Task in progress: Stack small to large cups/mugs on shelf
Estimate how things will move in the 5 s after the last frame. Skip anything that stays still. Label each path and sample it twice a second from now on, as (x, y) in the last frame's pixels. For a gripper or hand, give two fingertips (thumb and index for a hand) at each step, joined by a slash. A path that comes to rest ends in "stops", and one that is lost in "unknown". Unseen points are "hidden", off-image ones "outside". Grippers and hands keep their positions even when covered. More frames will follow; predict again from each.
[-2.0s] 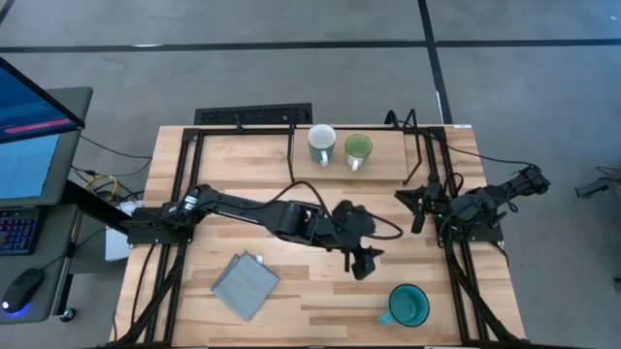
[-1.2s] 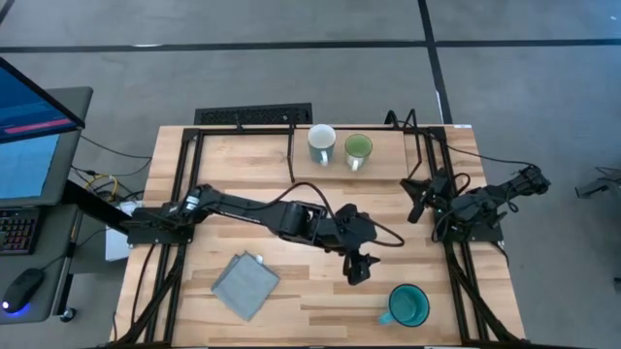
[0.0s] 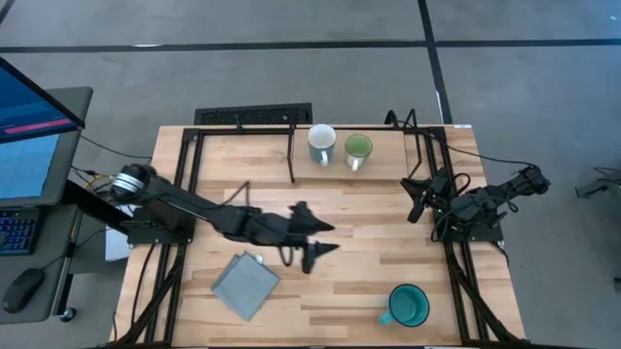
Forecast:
robot's left gripper: (337, 228)/(341, 245) (277, 202)/(281, 216) (249, 182)/(253, 195) (240, 173)/(244, 186) (236, 168)/(241, 180) (238, 173)/(243, 186) (239, 175)/(244, 188) (240, 177)/(244, 189) stops
robot's right gripper: (401, 181)/(403, 178) (407, 173)/(410, 170) (408, 172)/(411, 169) (411, 168)/(415, 166) (403, 174)/(406, 171) (391, 180)/(393, 177) (373, 175)/(376, 173) (365, 166)/(368, 164) (367, 159)/(370, 157) stops

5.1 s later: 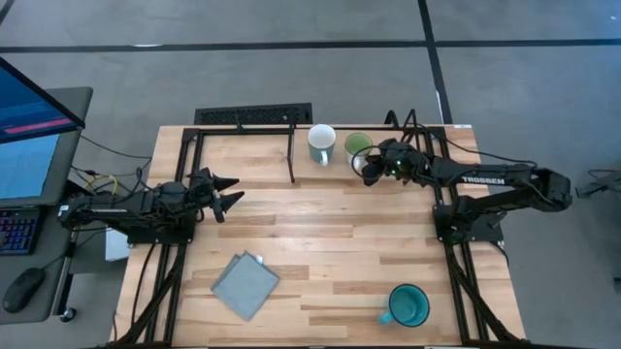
robot's right gripper: (365, 158)/(368, 156) (365, 158)/(368, 156) (359, 159)/(362, 157) (351, 164)/(354, 162) (362, 156)/(365, 154) (365, 151)/(368, 149) (370, 155)/(373, 153) (376, 165)/(379, 163) (394, 166)/(397, 164) (407, 177)/(411, 175) (419, 178)/(423, 176)

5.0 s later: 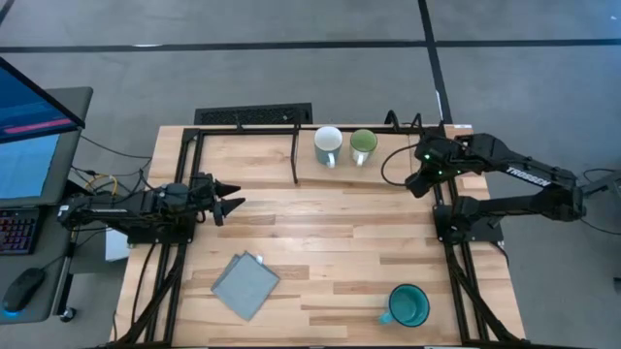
robot's left gripper: (241, 188)/(246, 199) (241, 189)/(245, 199) (241, 189)/(245, 199) (242, 190)/(246, 201) (242, 192)/(246, 203) (244, 202)/(245, 216) (245, 210)/(243, 225) (243, 220)/(239, 235) (243, 218)/(240, 233) (244, 214)/(241, 229) (244, 212)/(242, 227)
robot's right gripper: (419, 178)/(423, 176) (421, 171)/(425, 168) (426, 166)/(430, 163) (432, 178)/(436, 175) (429, 203)/(432, 200) (434, 246)/(438, 243) (412, 302)/(417, 302) (383, 345)/(388, 345) outside (397, 345)/(401, 343) outside/(402, 347)

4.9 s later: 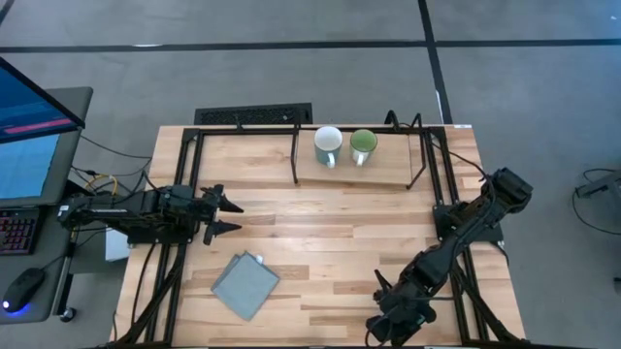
large teal mug: hidden hidden hidden hidden hidden (407, 305) (407, 305) (406, 300) (403, 288) (401, 275) (397, 255)
robot's right gripper: outside/(400, 347) outside/(403, 345) outside/(405, 343) (389, 347)/(402, 341) (384, 343)/(396, 335) (414, 306)/(428, 297) (411, 300)/(425, 290) (411, 296)/(419, 290) (413, 295)/(415, 293) (408, 279)/(410, 277) (409, 246)/(411, 244)

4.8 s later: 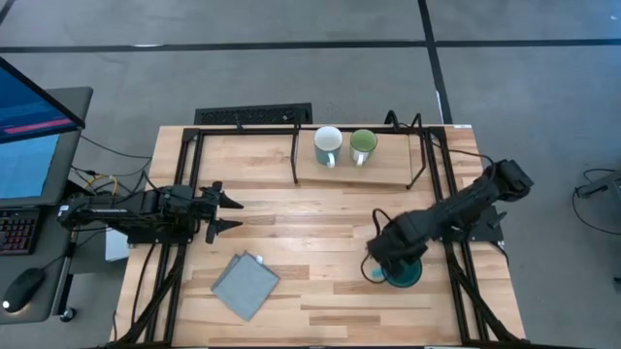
large teal mug: (400, 268) (394, 237) (388, 207) (389, 182) (400, 165) (399, 160) (399, 155) stops
robot's right gripper: (413, 259)/(415, 257) (401, 225)/(403, 224) (387, 194)/(389, 192) (393, 168)/(394, 166) (402, 151)/(403, 148) (403, 139)/(403, 137) (401, 135)/(401, 132) (397, 138)/(396, 136) stops

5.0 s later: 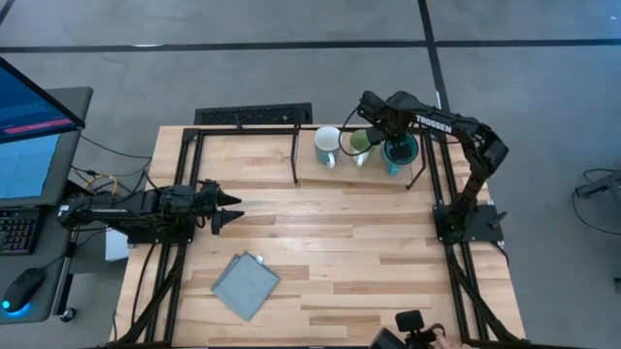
human hand: (432, 343)/(437, 331) (430, 344)/(436, 332) (429, 344)/(435, 330) (428, 342)/(434, 327) (426, 341)/(433, 324) (426, 338)/(433, 323) (427, 335)/(434, 321) (428, 333)/(435, 320) stops

